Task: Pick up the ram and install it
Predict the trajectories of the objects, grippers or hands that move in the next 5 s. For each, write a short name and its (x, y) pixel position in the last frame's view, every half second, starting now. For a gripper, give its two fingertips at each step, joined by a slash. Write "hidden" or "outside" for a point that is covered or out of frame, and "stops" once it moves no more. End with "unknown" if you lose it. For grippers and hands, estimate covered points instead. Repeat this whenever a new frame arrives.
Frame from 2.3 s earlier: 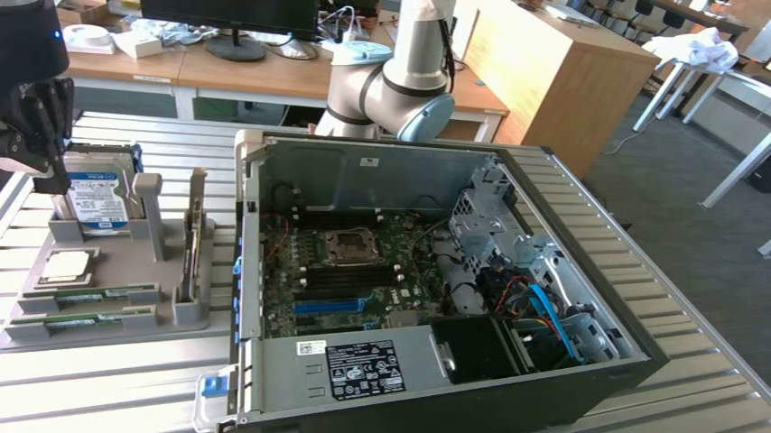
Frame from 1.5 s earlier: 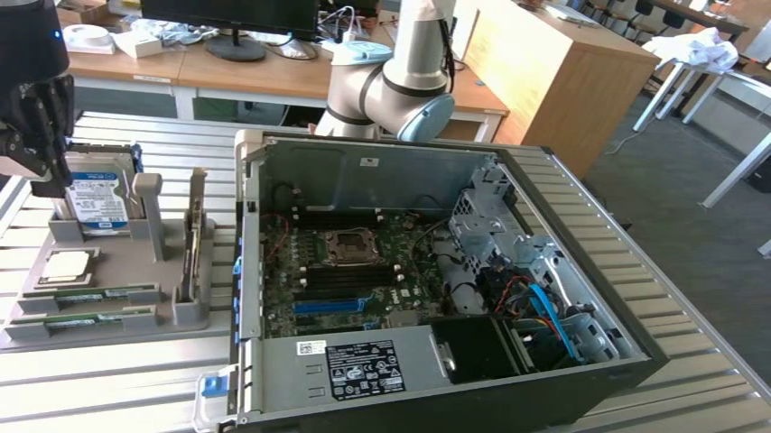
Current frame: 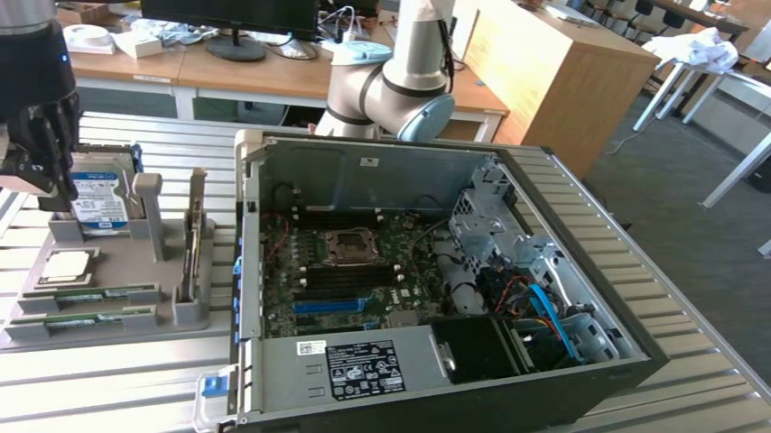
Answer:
gripper: (66, 201)/(61, 210) (66, 201)/(60, 210) (67, 199)/(59, 212) (68, 202)/(60, 216) (71, 209)/(63, 223) (73, 215)/(66, 229) (75, 220)/(68, 235) (77, 225)/(69, 239) (78, 227)/(71, 241) stops

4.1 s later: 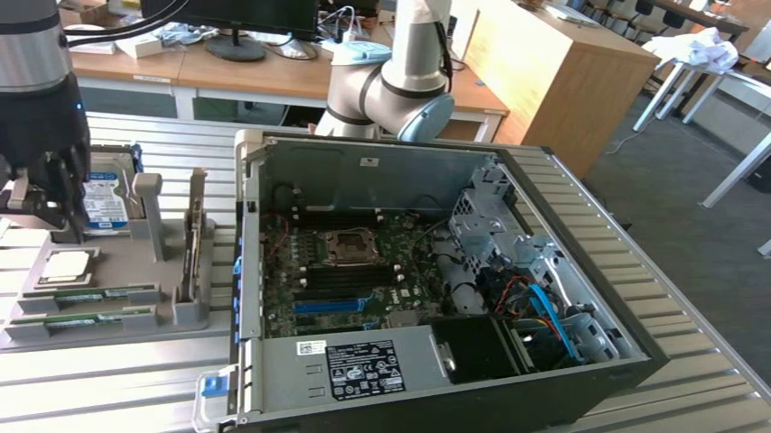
gripper: (78, 228)/(71, 242) (79, 230)/(72, 244) (78, 232)/(70, 247) (76, 236)/(68, 250) (77, 241)/(70, 255) (79, 246)/(72, 260) (81, 250)/(74, 265) (82, 254)/(75, 268) (82, 254)/(76, 269) (81, 257)/(75, 271) (79, 260)/(72, 275)

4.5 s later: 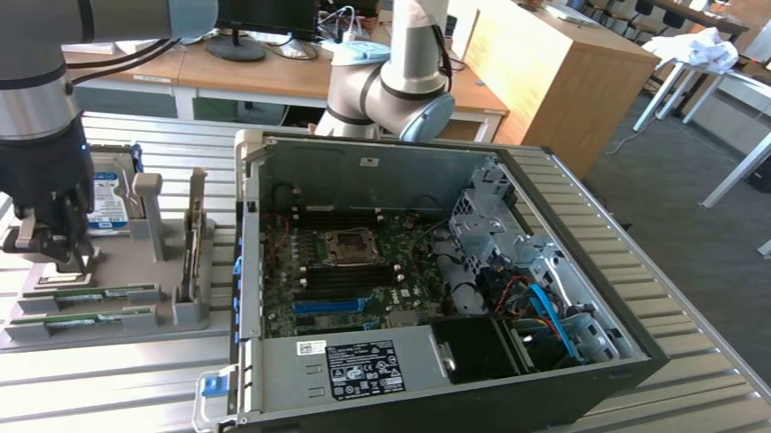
gripper: (81, 257)/(75, 271) (79, 260)/(72, 275) (77, 264)/(70, 279) (76, 267)/(68, 283) (75, 269)/(67, 285) (75, 270)/(68, 286) (77, 274)/(69, 289) (78, 277)/(71, 293) (79, 281)/(72, 296) stops

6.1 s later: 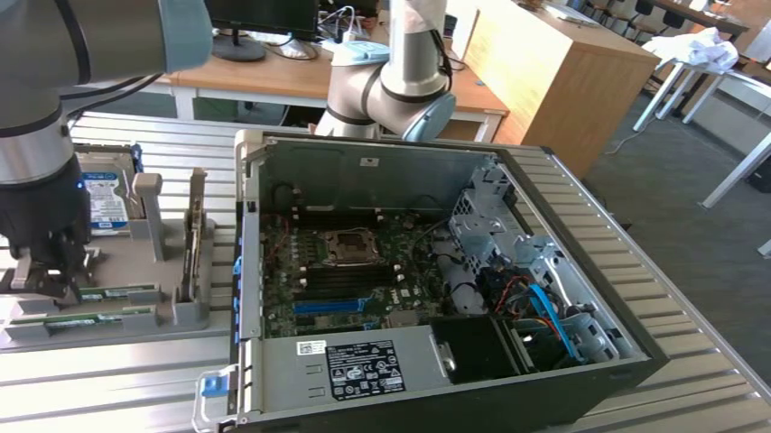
gripper: (79, 287)/(72, 303) (80, 290)/(73, 306) (81, 294)/(74, 309) (83, 296)/(76, 312) (83, 299)/(77, 315) (85, 302)/(78, 317) (86, 304)/(79, 320) (86, 306)/(80, 322) (87, 306)/(80, 322) (89, 306)/(82, 322) (94, 306)/(88, 322)

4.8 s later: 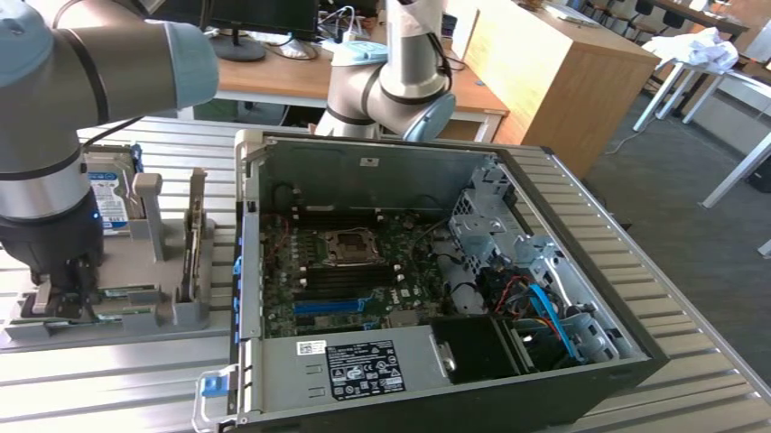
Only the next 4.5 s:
gripper: (91, 306)/(85, 322) (98, 306)/(92, 322) (104, 306)/(98, 321) (107, 306)/(101, 321) stops

